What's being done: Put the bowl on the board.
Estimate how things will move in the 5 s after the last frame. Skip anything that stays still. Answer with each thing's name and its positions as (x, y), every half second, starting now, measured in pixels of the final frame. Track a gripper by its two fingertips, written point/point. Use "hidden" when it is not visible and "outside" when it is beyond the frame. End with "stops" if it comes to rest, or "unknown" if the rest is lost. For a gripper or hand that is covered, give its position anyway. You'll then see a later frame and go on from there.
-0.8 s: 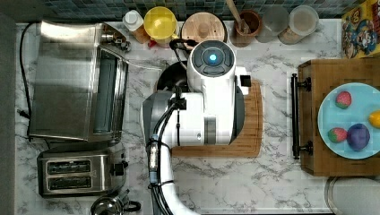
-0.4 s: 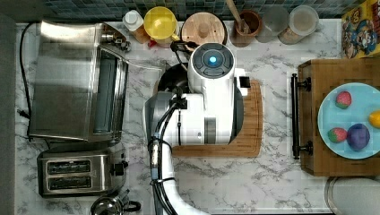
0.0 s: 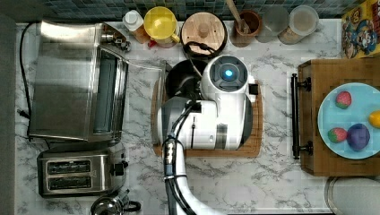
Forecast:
black bowl: (188, 81) (218, 102) (242, 118) (240, 118) (238, 118) stops
gripper: (216, 100)/(212, 96) (238, 121)/(235, 117) (255, 140)/(254, 135) (253, 142)/(250, 133) (249, 141)/(244, 127) (251, 140)/(245, 126) (254, 137)/(248, 122) (252, 139)/(246, 124) stops

